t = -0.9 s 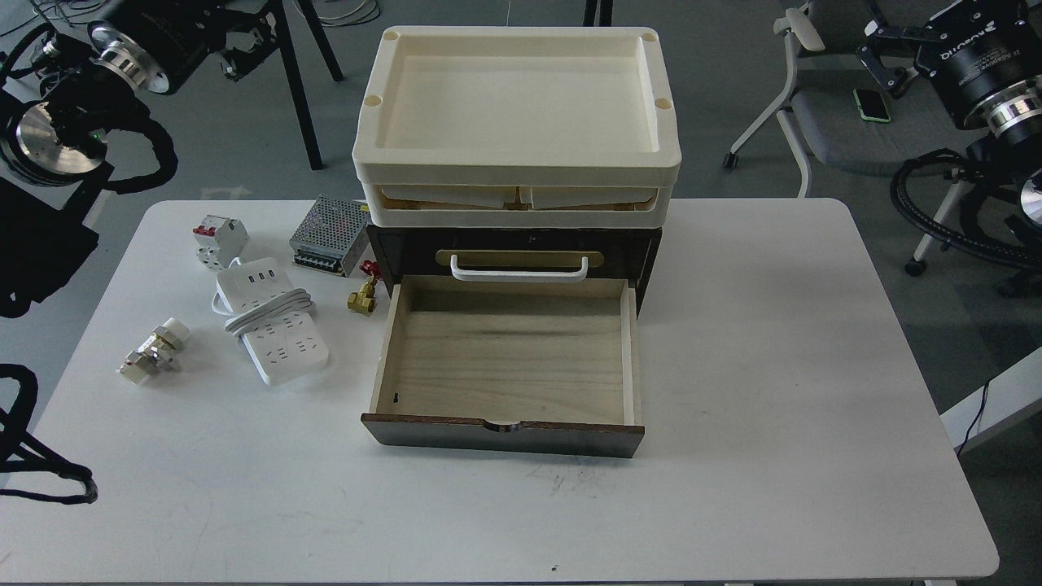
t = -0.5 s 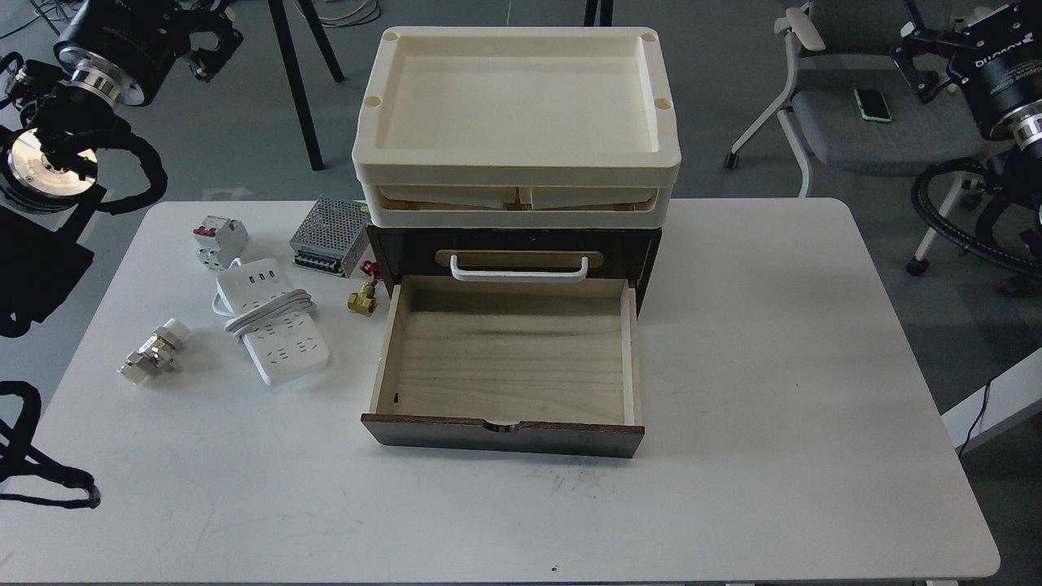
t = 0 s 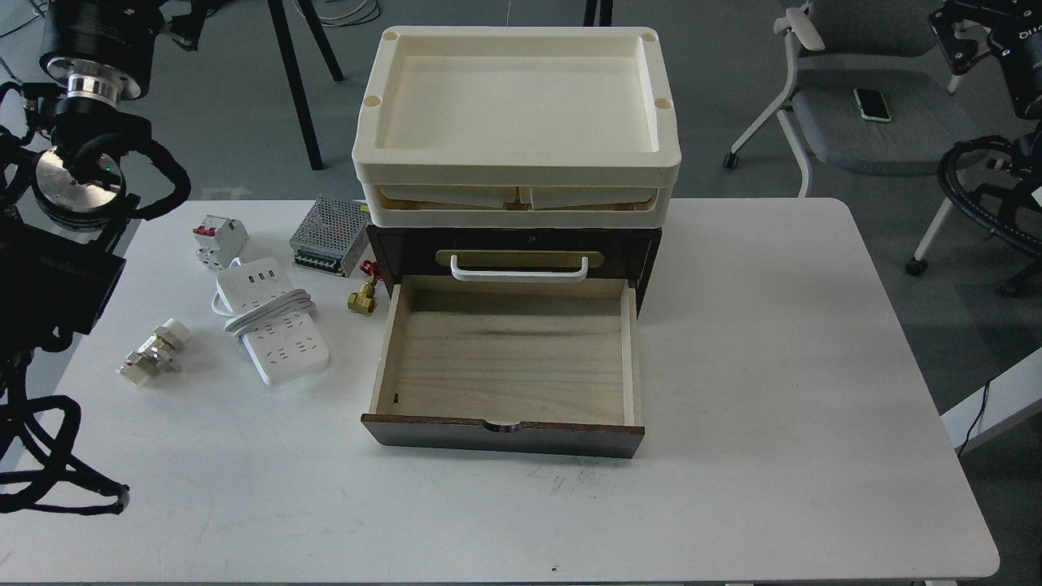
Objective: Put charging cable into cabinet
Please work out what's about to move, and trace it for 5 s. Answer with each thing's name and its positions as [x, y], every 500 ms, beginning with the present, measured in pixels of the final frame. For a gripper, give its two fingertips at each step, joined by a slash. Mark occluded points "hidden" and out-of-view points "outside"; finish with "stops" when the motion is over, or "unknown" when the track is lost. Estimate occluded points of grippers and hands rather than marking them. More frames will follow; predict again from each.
robot's left gripper: outside outside [294, 138]/[237, 108] [333, 309]/[289, 276] [297, 330]/[251, 302] [307, 310]/[261, 283] [286, 308]/[244, 280] [281, 318]/[244, 291] [277, 316]/[255, 297] [270, 316]/[263, 309] [286, 300]/[286, 300]
robot's right gripper: outside outside outside/[1007, 2] outside/[1006, 33] outside/[997, 51] outside/[996, 66] outside/[1001, 77] outside/[998, 88] outside/[997, 97] outside/[1001, 106] outside/[1000, 111]

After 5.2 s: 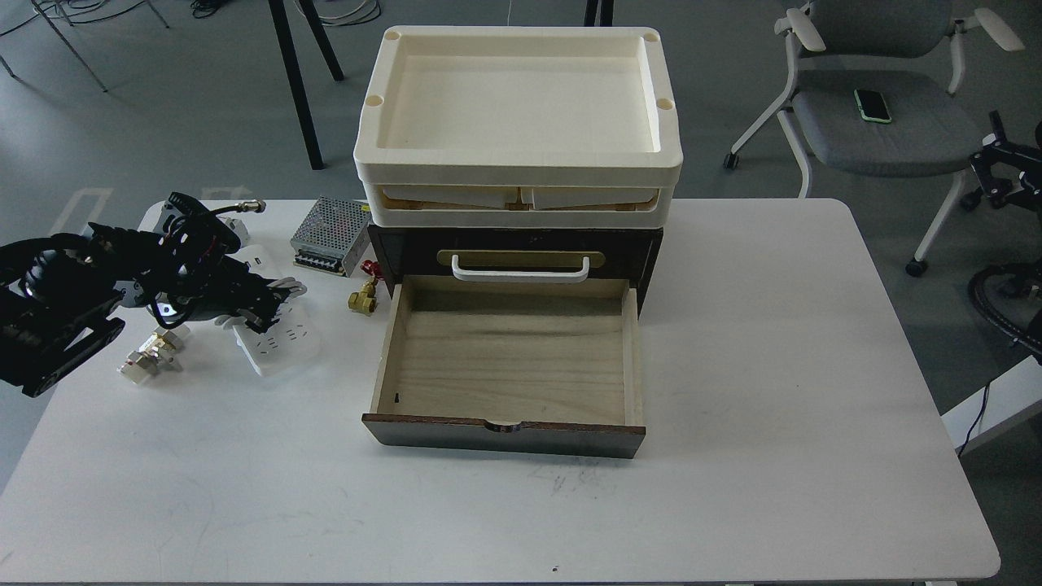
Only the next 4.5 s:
white power strip with coiled cable: [265, 311] [254, 293] [364, 332] [481, 376] [474, 359] [472, 347] [472, 344] [471, 343] [483, 346] [495, 348]
robot's left gripper: [280, 289]/[280, 289] [259, 266]/[259, 266] [360, 287]/[360, 287] [474, 332]/[474, 332] [462, 322]/[462, 322] [469, 306]/[469, 306] [463, 287]/[463, 287] [458, 308]/[458, 308] [486, 310]/[469, 319] [418, 303]/[400, 316]
robot's right gripper: outside/[1002, 115] outside/[1010, 120] outside/[1010, 127] outside/[1011, 139] outside/[1012, 148] outside/[1011, 155] outside/[1011, 157] outside/[1010, 158] stops

